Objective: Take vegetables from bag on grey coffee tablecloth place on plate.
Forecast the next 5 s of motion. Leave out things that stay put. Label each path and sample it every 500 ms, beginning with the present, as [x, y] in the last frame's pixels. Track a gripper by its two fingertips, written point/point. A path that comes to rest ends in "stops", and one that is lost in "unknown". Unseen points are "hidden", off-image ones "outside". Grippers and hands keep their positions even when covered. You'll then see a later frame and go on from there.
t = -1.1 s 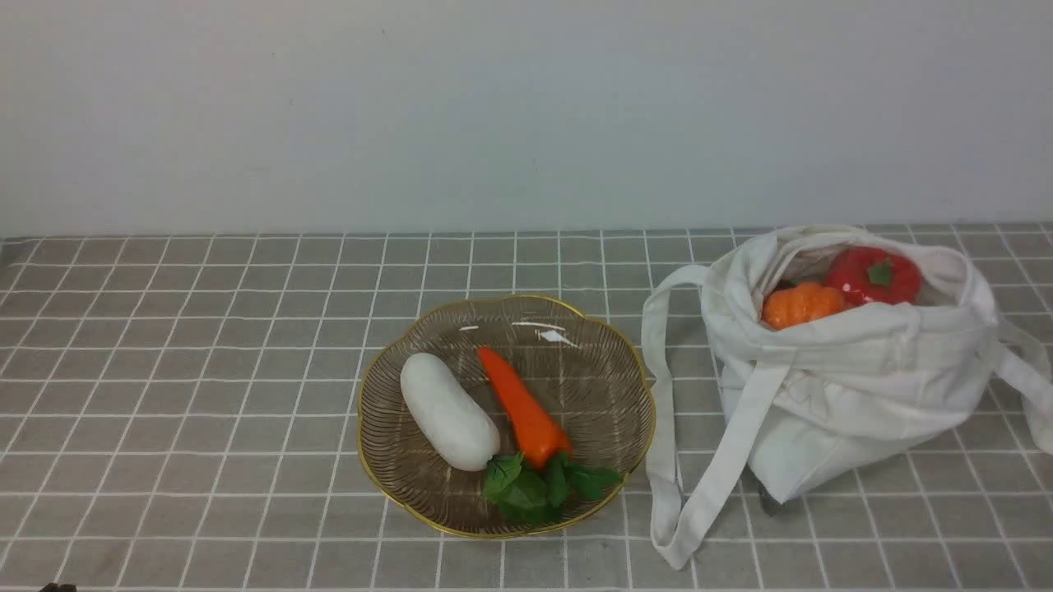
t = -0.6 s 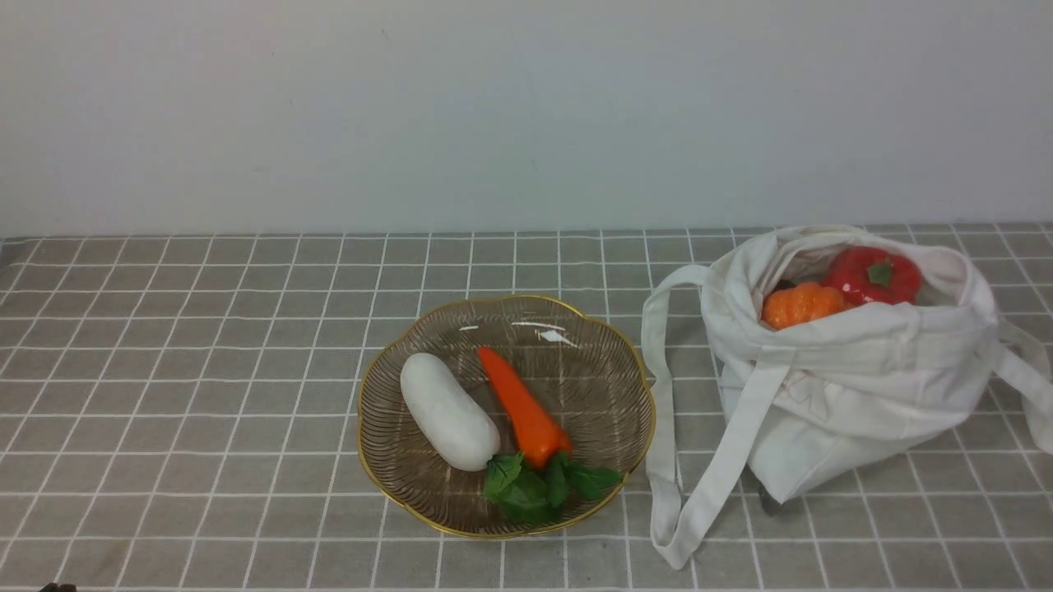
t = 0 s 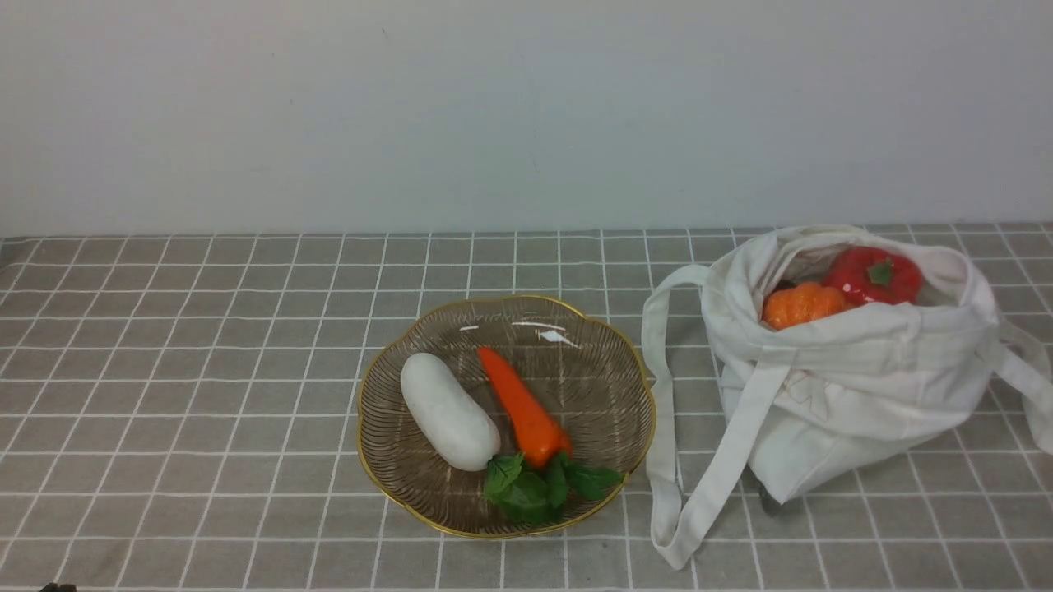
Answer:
small orange pumpkin: [808, 317] [808, 317] [808, 317] [808, 317] [808, 317] [808, 317] [824, 316] [831, 303] [729, 267] [561, 285] [572, 334]
robot's right gripper: outside outside outside [1032, 216]/[1033, 216] [843, 189]/[846, 188] [783, 254]/[839, 232] [801, 332]/[871, 298] [800, 329]/[862, 302] [843, 182]/[926, 163] [518, 294]/[584, 261] [554, 350]/[616, 317]

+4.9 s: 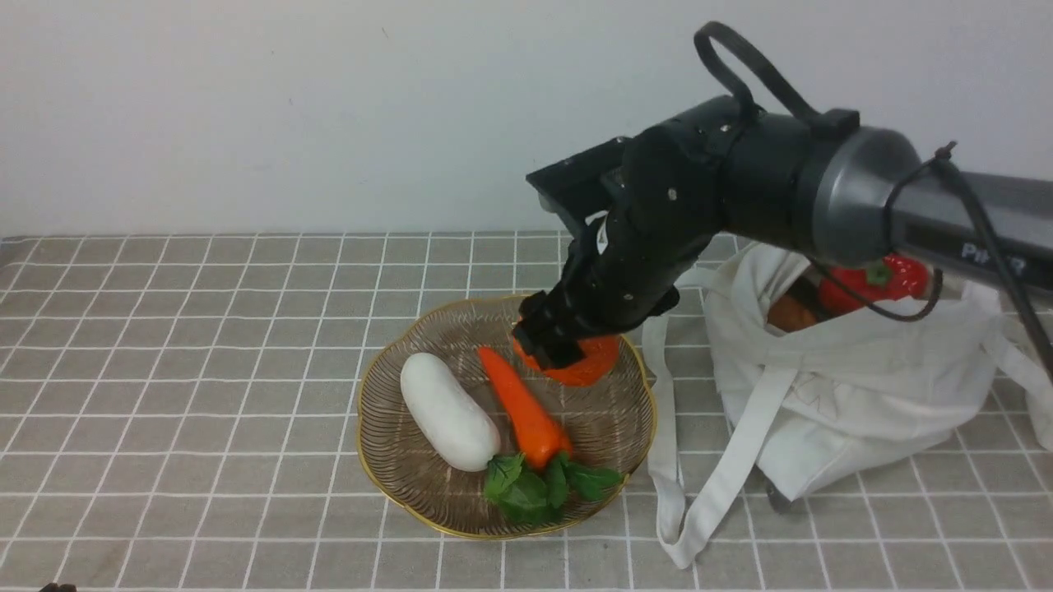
small orange pumpkin: [568, 340] [587, 311] [566, 324] [550, 368] [558, 363] stops
robot's right gripper: [545, 353]/[604, 320] [562, 315]/[629, 280] [544, 315]/[614, 280] [574, 344]/[651, 296] [793, 77]/[888, 36] outside outside outside outside outside outside

